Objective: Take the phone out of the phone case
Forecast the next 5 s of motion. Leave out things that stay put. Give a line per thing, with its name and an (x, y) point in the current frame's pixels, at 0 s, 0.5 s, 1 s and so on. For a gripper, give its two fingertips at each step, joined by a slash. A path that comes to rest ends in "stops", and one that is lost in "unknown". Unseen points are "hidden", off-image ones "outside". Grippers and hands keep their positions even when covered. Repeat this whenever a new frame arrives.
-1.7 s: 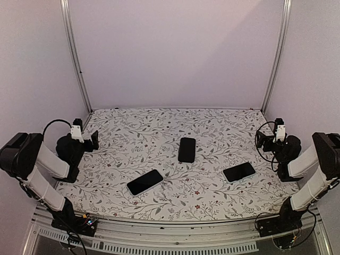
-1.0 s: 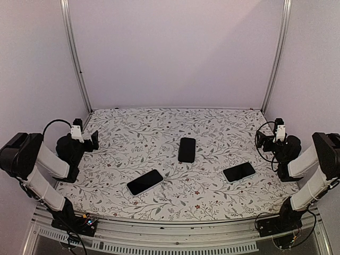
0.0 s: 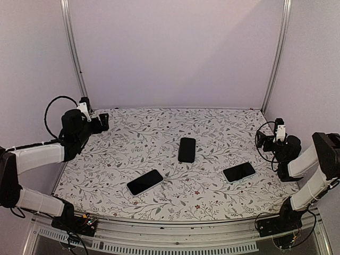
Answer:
phone in light blue case: (239, 172) (239, 172) (239, 172) (239, 172) (239, 172) (234, 162) (224, 147) (218, 141) (208, 140) stops
robot's left gripper: (90, 118)/(108, 115) (88, 128)/(106, 123) (108, 132)/(126, 130) (116, 136)/(132, 133) (117, 136)/(133, 133) (117, 135)/(134, 132) (115, 128)/(133, 125) (116, 128)/(133, 125) (116, 128)/(133, 125) (118, 131)/(135, 128) (122, 135)/(138, 131)
robot's right gripper: (258, 131)/(274, 130) (258, 124)/(276, 126) (247, 117)/(266, 120) (251, 139)/(269, 147) (237, 167)/(255, 177) (222, 167)/(239, 178) (213, 142)/(230, 149) (219, 131)/(234, 139) (199, 126)/(215, 131) (200, 139)/(217, 139) (198, 146)/(214, 145)

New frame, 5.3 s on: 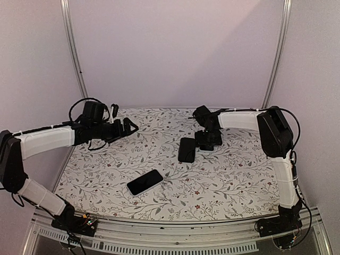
phone in light blue case: (207, 140) (208, 140) (192, 135) (155, 138) (151, 150) (156, 162) (156, 162) (156, 162) (156, 162) (155, 162) (150, 156)
robot's left gripper: (123, 135)/(138, 128) (129, 136)/(140, 126) (133, 138)/(142, 126) (135, 147)/(141, 133) (138, 144)/(139, 139) (135, 148)/(137, 140) (125, 149)/(128, 140) (125, 151)/(129, 141) (125, 152)/(129, 142) (131, 157)/(135, 147) (131, 152)/(136, 141)
robot's right gripper: (199, 146)/(214, 145) (201, 146)/(216, 144) (188, 138)/(203, 134) (153, 145)/(166, 138) (146, 141)/(148, 140) (148, 149)/(162, 141) (150, 164)/(166, 155) (150, 165)/(167, 156) (152, 168)/(165, 161) (150, 168)/(163, 161) (148, 162)/(160, 159)

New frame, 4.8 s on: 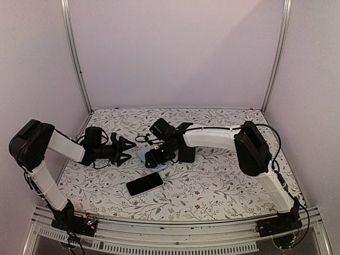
phone in light blue case: (151, 160) (149, 151) (148, 152) (148, 152) (144, 150) (140, 149) hidden hidden hidden (149, 137) (148, 134)
robot's left gripper: (131, 156)/(136, 145) (134, 149)/(139, 138) (138, 148)/(141, 141) (140, 145)/(140, 143) (138, 147)/(138, 145) (135, 144)/(136, 142) (135, 143)/(136, 141) (131, 145)/(135, 135) (123, 134)/(130, 119) (123, 134)/(129, 121) (131, 132)/(134, 120)
robot's right gripper: (148, 165)/(160, 160) (145, 157)/(157, 154) (143, 158)/(156, 153) (143, 157)/(156, 151) (138, 160)/(154, 147) (141, 157)/(154, 144) (145, 155)/(152, 147) (147, 148)/(149, 147) (146, 143)/(148, 141) (154, 138)/(155, 138) (150, 130)/(150, 130)

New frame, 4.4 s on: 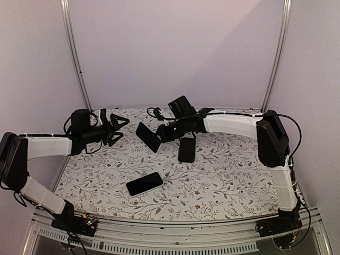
phone in light blue case: (149, 137) (148, 135) (148, 132) (148, 130) (148, 128) (147, 125) (147, 123) (147, 121) (146, 118) (146, 116) (146, 114)
robot's left gripper: (123, 134)/(129, 121) (129, 133)/(133, 120) (141, 130)/(142, 120) (146, 123)/(146, 121) (147, 120)/(147, 119) (145, 115)/(145, 114) (144, 113)/(143, 111) (143, 112)/(142, 111) (142, 112)/(141, 111) (141, 113)/(140, 112) (137, 108)/(136, 106)
robot's right gripper: (153, 139)/(155, 139) (150, 130)/(151, 131) (157, 131)/(157, 132) (161, 128)/(161, 129) (165, 123)/(166, 130) (172, 122)/(172, 127) (173, 122)/(173, 126) (172, 123)/(172, 127) (169, 125)/(169, 128) (169, 126)/(170, 130) (172, 129)/(172, 133)

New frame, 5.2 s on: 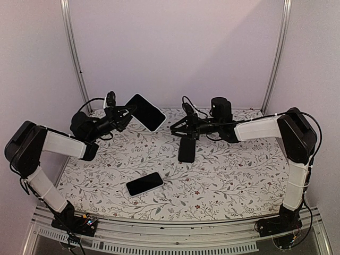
phone in light blue case: (146, 113) (145, 113) (144, 114) (143, 114) (142, 115) (141, 115) (141, 116) (140, 117) stops
robot's left gripper: (137, 108)/(136, 107) (137, 110)/(136, 109) (137, 110)/(136, 109) (136, 112)/(136, 111) (133, 112)/(133, 110) (133, 111)/(132, 110) (133, 112)/(132, 111) (133, 114)/(132, 113) stops
robot's right gripper: (172, 128)/(173, 133) (173, 118)/(172, 123) (167, 118)/(167, 122) (166, 122)/(166, 126) (163, 123)/(163, 127) (161, 124)/(162, 128) (161, 124)/(162, 128) (161, 126)/(163, 130) stops

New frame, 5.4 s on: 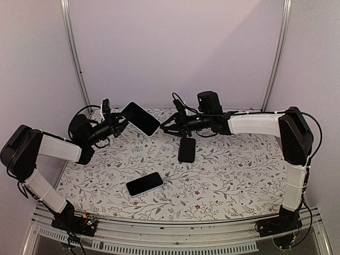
phone in light blue case: (140, 119) (141, 120) (142, 118) (144, 117) (145, 120) (146, 123) (145, 123) (145, 124) (144, 124) stops
robot's right gripper: (162, 127)/(165, 131) (162, 129)/(166, 133) (167, 138)/(171, 142) (165, 136)/(170, 140) (163, 132)/(168, 137) (169, 119)/(174, 123) (159, 121)/(164, 122) (161, 129)/(167, 129) (164, 131)/(171, 131) (165, 130)/(171, 131) (167, 137)/(175, 138)

